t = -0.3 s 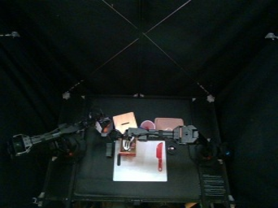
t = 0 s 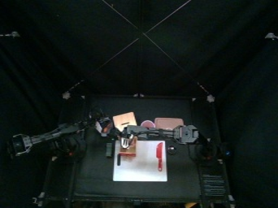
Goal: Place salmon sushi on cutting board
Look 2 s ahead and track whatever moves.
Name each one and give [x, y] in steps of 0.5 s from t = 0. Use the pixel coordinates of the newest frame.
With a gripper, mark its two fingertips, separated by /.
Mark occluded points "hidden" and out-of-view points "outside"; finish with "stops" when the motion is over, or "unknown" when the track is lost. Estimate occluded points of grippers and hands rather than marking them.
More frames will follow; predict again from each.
salmon sushi: [126, 143] [129, 145] [138, 148] [146, 155] [146, 158]
robot's right gripper: [123, 143]/[124, 136] [126, 144]/[128, 137] [139, 149]/[143, 143] [144, 158]/[149, 155] [142, 159]/[148, 158]

